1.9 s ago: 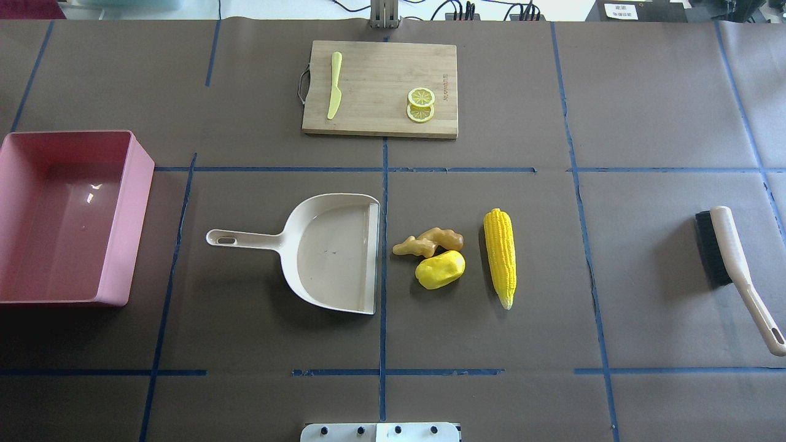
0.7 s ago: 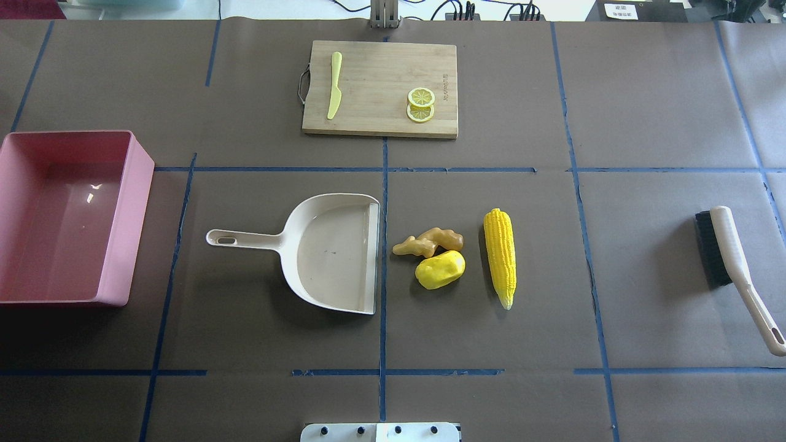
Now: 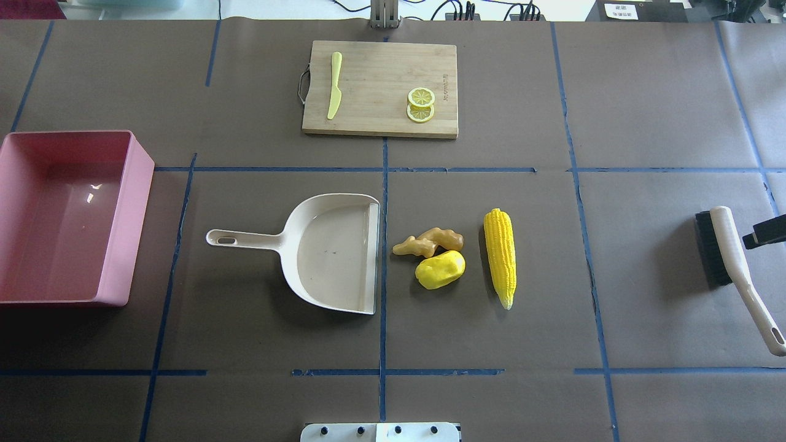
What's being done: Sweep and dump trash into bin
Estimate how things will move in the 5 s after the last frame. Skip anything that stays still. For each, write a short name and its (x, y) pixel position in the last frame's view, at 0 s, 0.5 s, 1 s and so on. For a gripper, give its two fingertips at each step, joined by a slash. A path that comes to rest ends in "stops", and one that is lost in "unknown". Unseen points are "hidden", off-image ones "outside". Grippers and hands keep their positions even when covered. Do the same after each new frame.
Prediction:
robot's left gripper: outside outside outside outside outside outside outside (88, 142)/(102, 180) (196, 171)/(204, 215) (240, 210)/(246, 255) (255, 213)/(259, 259)
robot's right gripper: (745, 244)/outside (722, 279)/(768, 275) (720, 301)/(763, 296) (725, 310)/(751, 306) (732, 308)/(744, 306) stops

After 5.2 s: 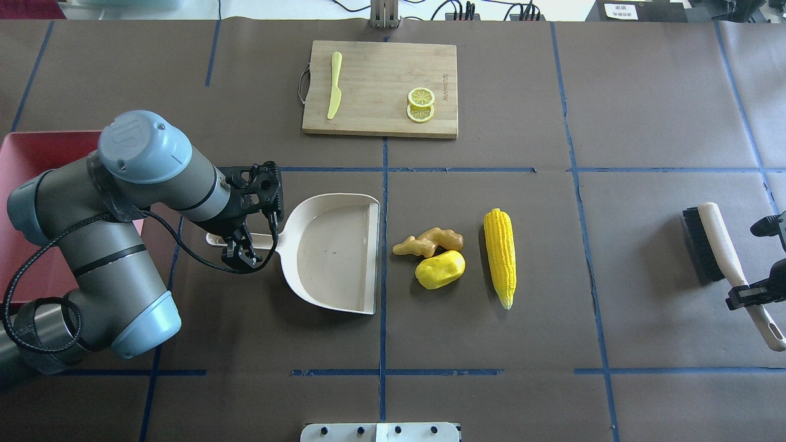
beige dustpan: (317, 250) (317, 250) (317, 250) (317, 250) (317, 247) (319, 236) (309, 224) (292, 241) (296, 253) (305, 251) (314, 247)
beige hand brush with black bristles: (725, 262) (725, 262) (725, 262) (726, 262) (726, 262) (726, 262) (726, 262) (726, 262) (726, 262) (710, 263) (694, 265)
robot's left gripper: (256, 216)/(258, 261) (263, 232)/(263, 278) (267, 232)/(267, 275) (271, 233)/(272, 272) (274, 239)/(274, 266) (275, 244)/(275, 258) (263, 229)/(264, 243) (241, 232)/(238, 247) (244, 240)/(241, 255) (266, 236)/(263, 250) (273, 235)/(271, 249)
robot's right gripper: (727, 305)/(740, 303) (728, 305)/(741, 303) (728, 305)/(741, 303) (729, 305)/(741, 303) (729, 305)/(742, 303) (729, 305)/(742, 303) (729, 305)/(742, 303) (729, 305)/(742, 303) (730, 305)/(743, 303) (728, 305)/(741, 303) (710, 304)/(723, 304)

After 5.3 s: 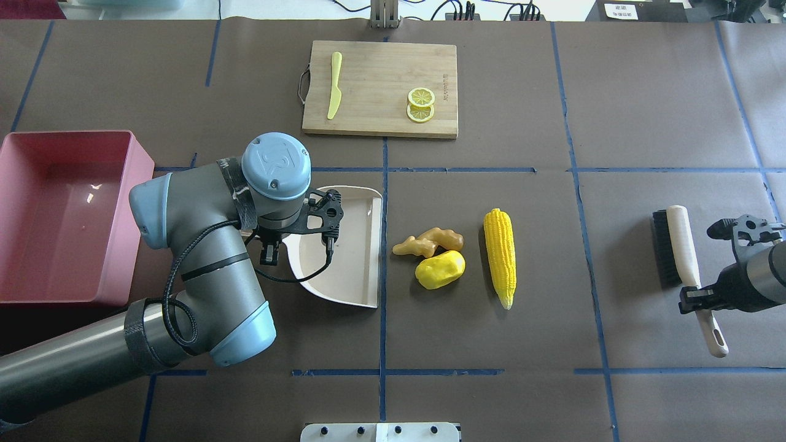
beige hand brush with black bristles: (684, 266) (624, 270) (564, 273) (518, 284) (490, 289) (474, 291) (461, 297) (446, 302) (430, 304) (409, 312) (405, 311)
yellow corn cob: (500, 255) (500, 255) (500, 255) (484, 254) (464, 252) (450, 250) (437, 252) (425, 252) (414, 251) (406, 250) (403, 246)
ginger root: (429, 242) (429, 242) (429, 242) (429, 242) (419, 238) (410, 233) (404, 229) (400, 225) (398, 222) stops
yellow toy potato: (440, 269) (440, 269) (440, 269) (440, 269) (425, 270) (416, 269) (407, 272) (392, 270) (375, 264) (353, 264) (357, 265)
robot's right gripper: (678, 309)/(691, 309) (621, 319)/(634, 320) (560, 316)/(574, 317) (510, 328)/(524, 328) (478, 333)/(492, 334) (463, 334)/(476, 335) (451, 340)/(466, 341) (438, 345)/(452, 346) (420, 346)/(434, 347) (397, 354)/(411, 356) (388, 353)/(402, 355)

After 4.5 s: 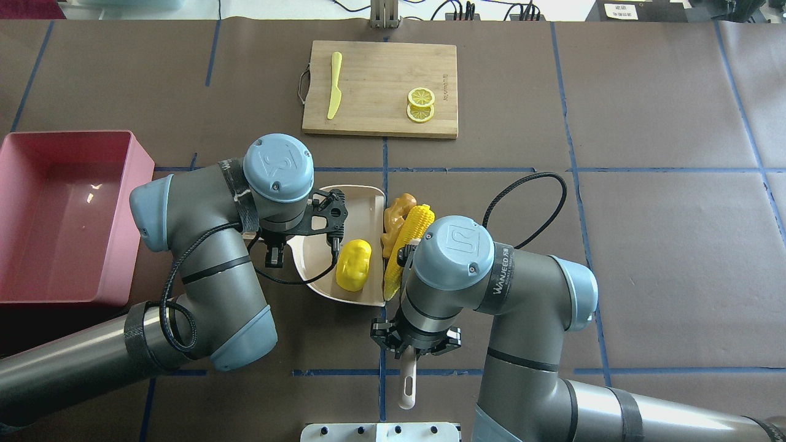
beige hand brush with black bristles: (410, 312) (403, 312) (426, 303) (447, 290) (462, 273) (454, 262) (437, 259) (420, 266) (404, 268) (382, 268) (372, 269)
yellow corn cob: (407, 250) (402, 246) (411, 244) (421, 246) (427, 247) (426, 246) (414, 247) (396, 251) (383, 251) (364, 250) (354, 251)
ginger root: (395, 223) (393, 222) (394, 220) (395, 220) (395, 220) (395, 220) (389, 220) (375, 219) (360, 221) (334, 229) (319, 234)
yellow toy potato: (352, 264) (357, 265) (356, 264) (356, 264) (356, 264) (356, 264) (354, 265) (350, 266) (345, 270) (335, 273) (328, 274)
robot's right gripper: (398, 354)/(413, 355) (388, 354)/(402, 355) (414, 345)/(428, 347) (440, 339)/(454, 340) (460, 317)/(473, 317) (455, 307)/(468, 306) (433, 305)/(447, 305) (417, 311)/(431, 311) (402, 316)/(416, 316) (375, 314)/(388, 315) (367, 315)/(381, 316)

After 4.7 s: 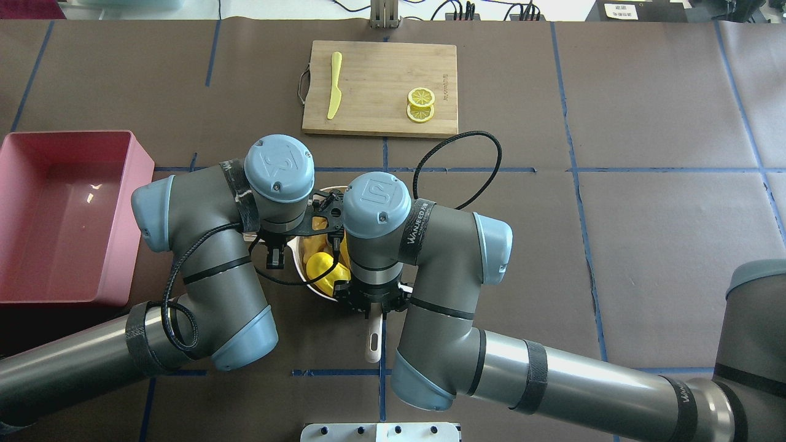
beige dustpan: (322, 244) (322, 244) (322, 244) (323, 243) (325, 241) (322, 221) (318, 201) (288, 178) (233, 154) (159, 145) (75, 142)
beige hand brush with black bristles: (371, 269) (373, 270) (378, 269) (407, 253) (454, 226) (495, 212) (537, 198) (564, 200) (574, 206) stops
yellow corn cob: (354, 250) (355, 251) (357, 252) (360, 252) (363, 250) (356, 228) (349, 206) (320, 182) (270, 156) (192, 147) (100, 147)
ginger root: (319, 233) (319, 234) (318, 235) (318, 236) (319, 234) (314, 213) (309, 193) (278, 170) (227, 148) (155, 139) (72, 137)
yellow toy potato: (328, 274) (328, 274) (330, 274) (335, 274) (338, 273) (333, 254) (328, 235) (298, 212) (247, 189) (170, 181) (79, 182)
robot's left gripper: (277, 238)/(276, 253) (277, 239)/(276, 253) (277, 239)/(276, 253) (280, 237)/(279, 252) (284, 243)/(284, 257) (296, 238)/(297, 253) (282, 218)/(283, 232) (240, 197)/(242, 211) (193, 176)/(196, 189) (102, 161)/(102, 175) outside
robot's right gripper: (369, 315)/(383, 315) (367, 315)/(381, 315) (373, 315)/(387, 315) (393, 304)/(407, 305) (446, 272)/(460, 273) (504, 249)/(518, 249) (539, 242)/(552, 240) (569, 251)/(582, 249) (577, 258)/(591, 256) stops

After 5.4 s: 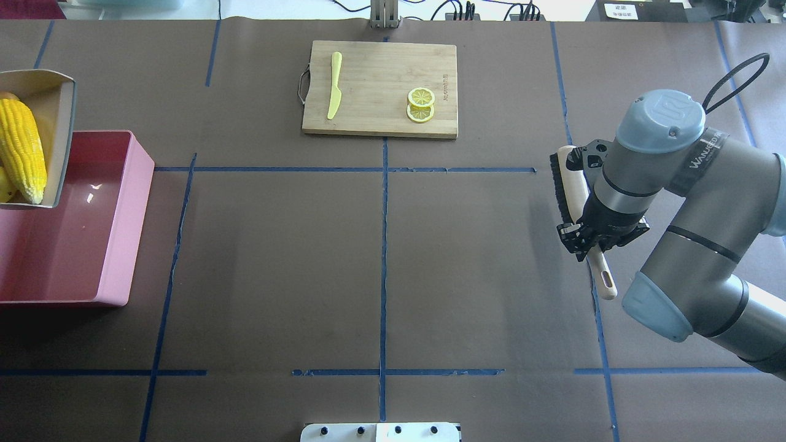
beige dustpan: (2, 140) (0, 147) (0, 162) (0, 156) (2, 150) (4, 145) (20, 146) (108, 187) (197, 227) (260, 258) (302, 265)
yellow corn cob: (21, 147) (13, 160) (6, 172) (89, 190) (119, 196) (120, 196) (120, 196) hidden hidden (120, 196) (120, 196)
ginger root: (0, 135) hidden hidden (69, 184) (75, 190) (84, 198) (92, 205) stops
yellow toy potato: (0, 183) (0, 190) hidden (82, 233) (82, 245) (82, 263) (82, 277) hidden hidden (82, 277) (82, 277)
robot's left gripper: outside outside outside outside outside outside outside (56, 165)/(52, 182) (152, 214)/(148, 230) (215, 257)/(212, 272) (258, 264)/(257, 278)

